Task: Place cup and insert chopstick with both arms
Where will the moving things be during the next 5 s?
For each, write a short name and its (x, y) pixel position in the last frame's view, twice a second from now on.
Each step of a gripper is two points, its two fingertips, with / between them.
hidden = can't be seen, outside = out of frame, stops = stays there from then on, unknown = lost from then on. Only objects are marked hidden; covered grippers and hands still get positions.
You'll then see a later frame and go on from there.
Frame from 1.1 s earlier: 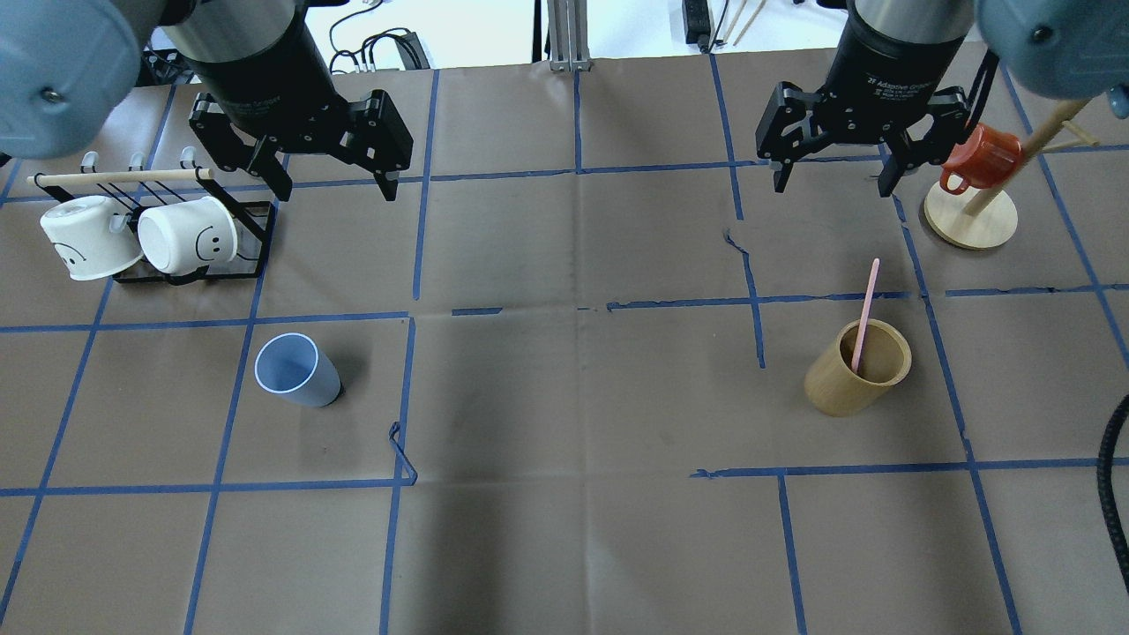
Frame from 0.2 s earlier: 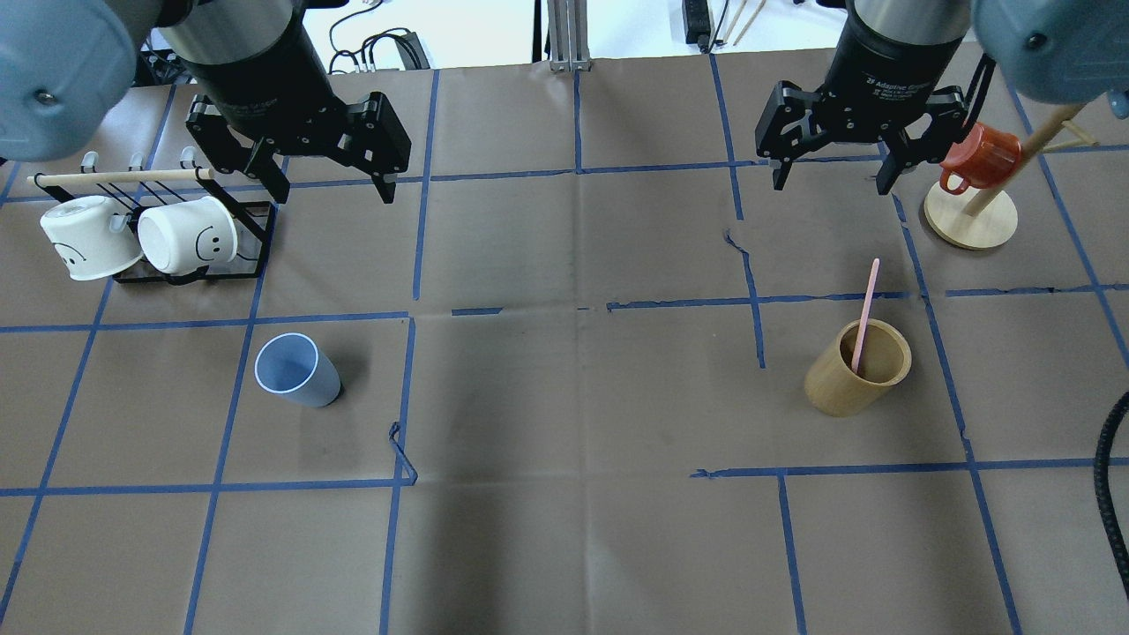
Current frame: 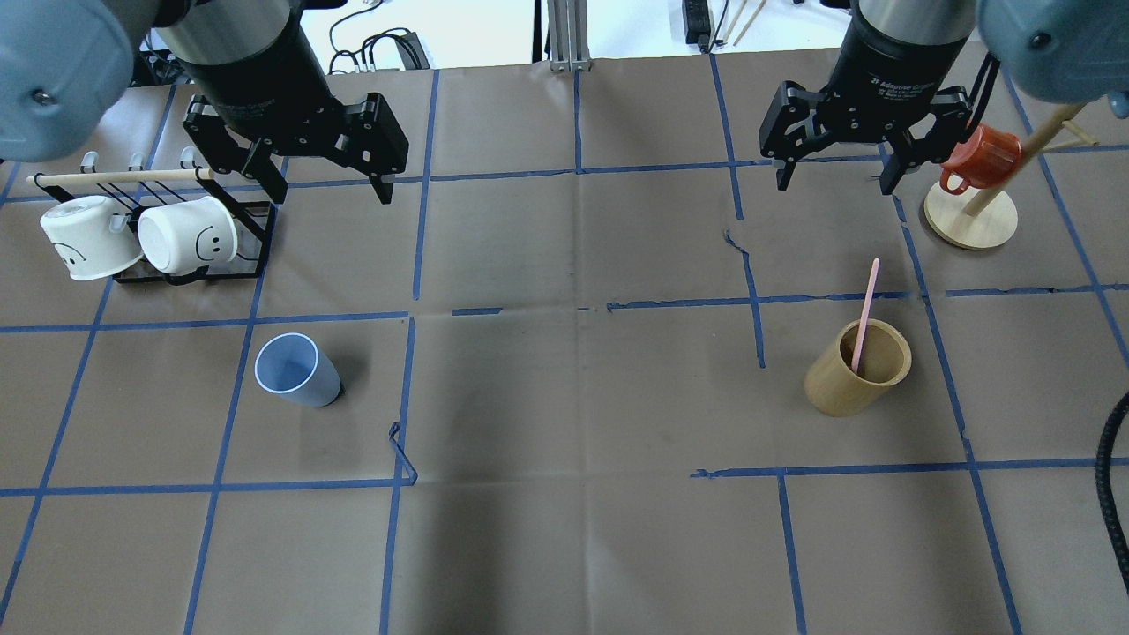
light blue cup: (298, 369) (298, 369) (298, 369) (298, 369) (298, 369) (294, 363) (360, 323) (486, 297) (562, 295) (575, 296) (578, 295)
pink chopstick: (863, 328) (863, 328) (863, 328) (863, 328) (863, 328) (861, 331) (868, 326) (894, 282) (893, 235) (866, 202) (843, 169)
robot's left gripper: (286, 195)/(383, 195) (253, 224)/(344, 226) (239, 296)/(314, 300) (268, 347)/(336, 351) (287, 365)/(344, 369) (316, 365)/(322, 365) (362, 320)/(366, 320) (530, 275)/(533, 274) (587, 281)/(593, 279) (571, 280)/(607, 267) (485, 218)/(563, 195)
robot's right gripper: (786, 184)/(880, 188) (853, 179)/(947, 177) (864, 206)/(953, 201) (838, 260)/(919, 255) (829, 288)/(905, 282) (841, 287)/(886, 284) (868, 270)/(873, 270) (901, 202)/(907, 201) (915, 143)/(922, 143) (873, 114)/(879, 114) (856, 88)/(862, 88)

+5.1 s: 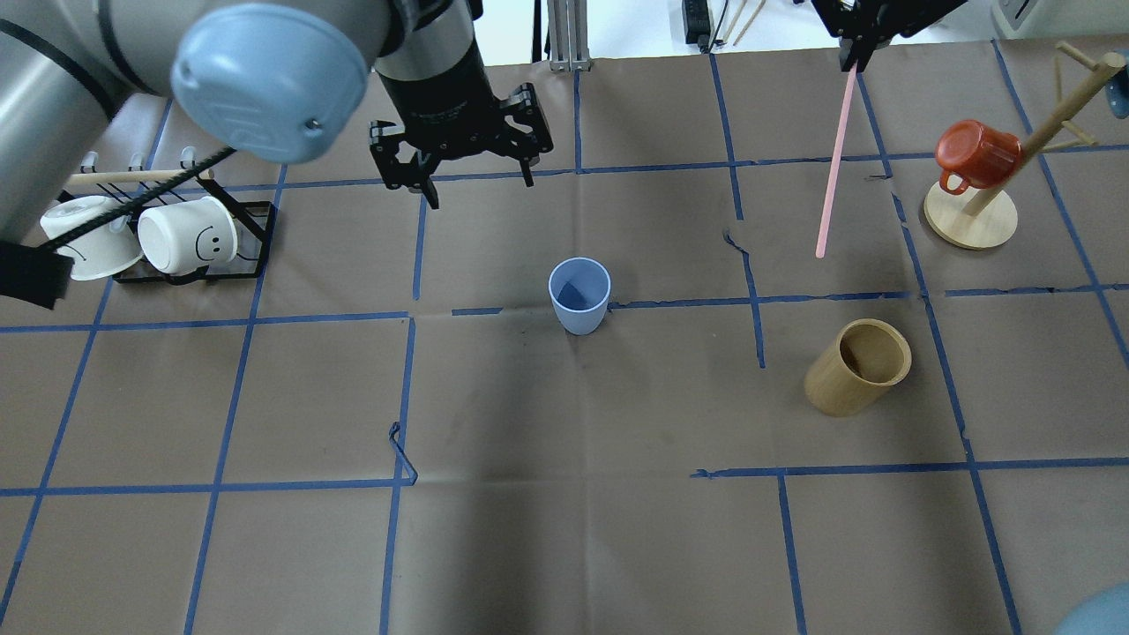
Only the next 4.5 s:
pink chopstick: (836, 159) (728, 126) (597, 136) (573, 174) (578, 203) (583, 221) (586, 236) (575, 252) stops
robot's left gripper: (441, 202)/(525, 182) (300, 199)/(396, 198) (280, 205)/(376, 206) (293, 208)/(388, 200) (293, 213)/(388, 204) (293, 216)/(388, 207) (292, 218)/(388, 210) (293, 221)/(389, 214) stops
robot's right gripper: (846, 69)/(852, 69) (743, 36)/(749, 36) (605, 54)/(610, 55) (580, 101)/(585, 102) (588, 134)/(593, 134) (592, 159)/(597, 160) (591, 177)/(601, 178) (569, 134)/(634, 143) (668, 107)/(755, 116) (765, 166)/(859, 178)

